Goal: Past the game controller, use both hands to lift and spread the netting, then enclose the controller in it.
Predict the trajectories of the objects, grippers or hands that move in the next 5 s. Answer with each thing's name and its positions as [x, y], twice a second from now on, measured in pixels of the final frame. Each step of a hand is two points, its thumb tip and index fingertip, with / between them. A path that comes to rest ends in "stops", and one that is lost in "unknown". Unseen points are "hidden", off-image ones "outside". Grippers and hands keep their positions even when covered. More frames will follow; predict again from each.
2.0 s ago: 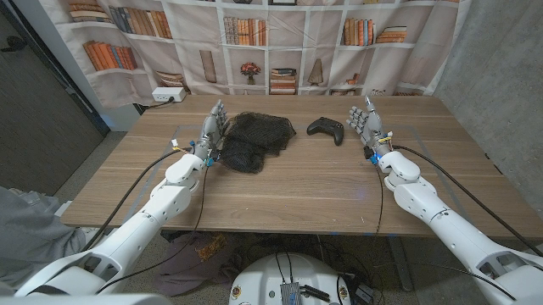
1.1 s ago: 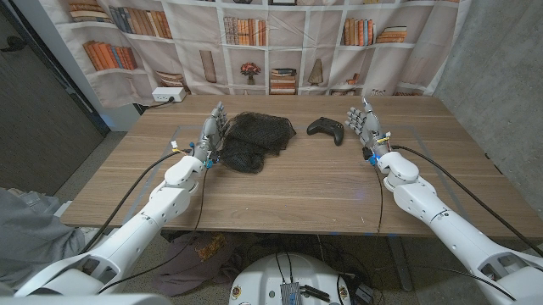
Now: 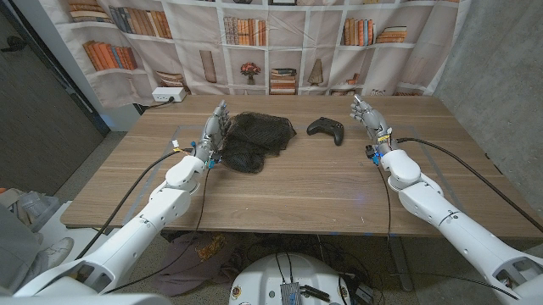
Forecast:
left robot hand: [224, 101]/[227, 105] [224, 101]/[227, 106] [226, 101]/[229, 106] [228, 101]/[231, 106] [229, 103]/[232, 107] [231, 103]/[233, 108] stops
right robot hand: [355, 96]/[352, 104] [345, 95]/[350, 94] [341, 98]/[349, 93] [339, 103]/[349, 93] [336, 108]/[348, 97] [334, 111]/[348, 97] [331, 115]/[346, 100] [329, 119]/[344, 102] [327, 122]/[342, 105] [327, 125]/[343, 108] [327, 128]/[344, 113]

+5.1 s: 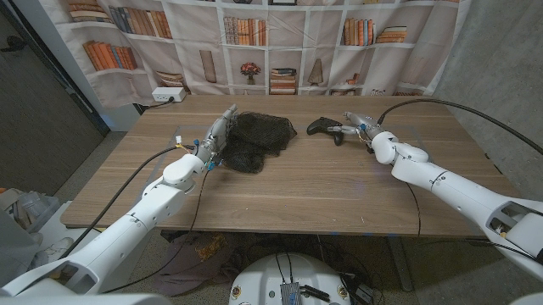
black game controller: [327, 129] [327, 129] [327, 129] [327, 129] [328, 129] [330, 130] [332, 128] [333, 124] [333, 120] stops
right robot hand: [327, 129]/[344, 114] [328, 131]/[344, 116] [328, 133]/[343, 119] [328, 135]/[343, 121] [328, 136]/[342, 122] [333, 135]/[341, 123] [336, 132]/[340, 122] [336, 129]/[338, 119] [335, 125]/[337, 114] stops

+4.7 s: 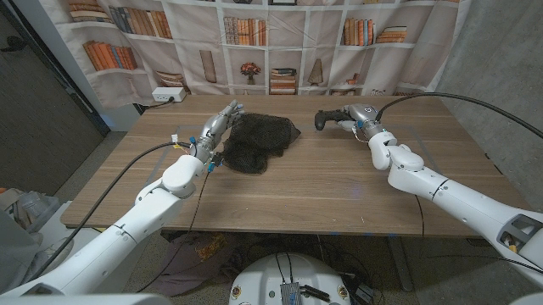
left robot hand: [235, 101]/[243, 105] [233, 103]/[236, 106] [233, 108]/[232, 107] [233, 113]/[228, 107] [234, 117]/[225, 108] [239, 119]/[228, 107] [242, 124]/[230, 105] [245, 128]/[233, 106] [249, 130]/[235, 107] [250, 131]/[238, 114] [252, 132]/[243, 117]

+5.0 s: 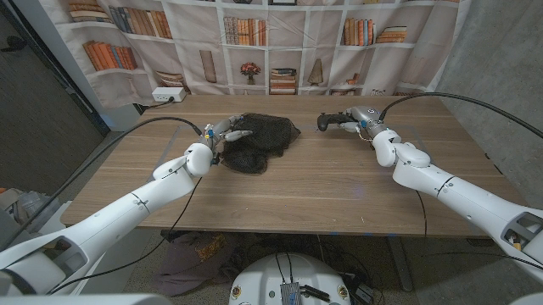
black game controller: [336, 120] [336, 121] [336, 121] [337, 121] [338, 121] [338, 121] [337, 119] [335, 117] [332, 115] [327, 114] [322, 114]
left robot hand: [252, 132]/[243, 117] [251, 133]/[246, 121] [249, 134]/[248, 126] [246, 133]/[248, 128] [244, 129]/[245, 126] [242, 120]/[244, 117] [241, 112]/[243, 107] [240, 104]/[242, 100] [243, 94]/[246, 89] [248, 85]/[251, 80] [254, 76]/[257, 71]
right robot hand: [339, 125]/[339, 114] [340, 126]/[339, 115] [340, 126]/[340, 115] [341, 126]/[341, 115] [342, 126]/[342, 115] [341, 126]/[341, 115] [340, 124]/[340, 113] [339, 122]/[338, 111] [336, 119]/[335, 107] [331, 119]/[331, 107] [328, 119]/[327, 106]

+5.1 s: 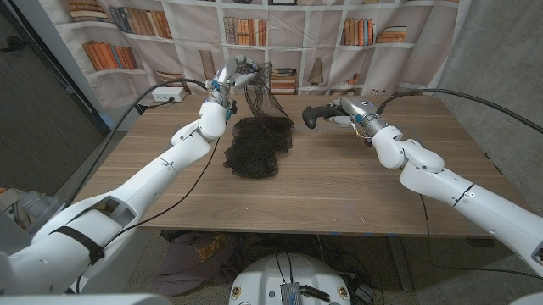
black game controller: [322, 114] [317, 115] [312, 116] [308, 118] [305, 120] [303, 124] [299, 128] stops
black mesh netting: [260, 136] [261, 134] [262, 132] [264, 131] [265, 129] [266, 129] [268, 129] [269, 128] [270, 127] stops
left robot hand: [255, 75]/[258, 69] [262, 69]/[265, 63] [269, 63]/[271, 57] [281, 59]/[283, 53] [288, 50]/[290, 44] [294, 48]/[296, 42] [301, 49]/[303, 43] [308, 47]/[311, 41] [311, 43]/[315, 37] [316, 42]/[320, 36] [323, 43]/[327, 37]
right robot hand: [327, 119]/[326, 106] [323, 120]/[322, 107] [319, 121]/[317, 108] [315, 122]/[313, 108] [311, 125]/[310, 111] [309, 128]/[307, 115] [305, 131]/[304, 119] [304, 133]/[303, 120] stops

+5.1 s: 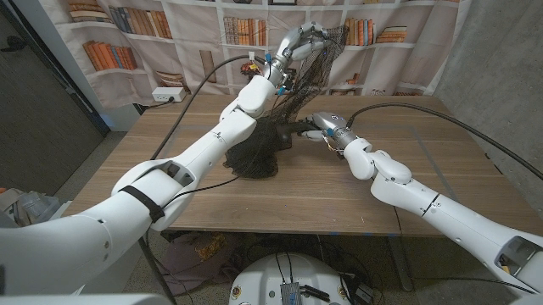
black game controller: [296, 130] [294, 126] [292, 121] [290, 114] [299, 107] [308, 100] [315, 94] [320, 91] [327, 82] [332, 77] [333, 76]
black mesh netting: [274, 125] [277, 125] [279, 124] [283, 123] [287, 120] [291, 118] [295, 116] [299, 114] [303, 113] stops
left robot hand: [324, 43]/[328, 37] [333, 47]/[338, 41] [339, 48]/[343, 42] [345, 53]/[349, 48] [347, 55]/[350, 50] [350, 56]/[352, 52] [351, 58]/[353, 54] [351, 61]/[353, 57] [352, 68]/[352, 63] [351, 76]/[349, 71] [345, 86]/[344, 82]
right robot hand: [301, 134]/[300, 121] [300, 130]/[298, 118] [297, 126]/[295, 114] [294, 119]/[294, 107] [302, 113]/[302, 100] [310, 107]/[311, 94] [316, 102]/[318, 88] [320, 99]/[323, 85] [329, 92]/[331, 77] [335, 87]/[335, 72] [338, 86]/[337, 70]

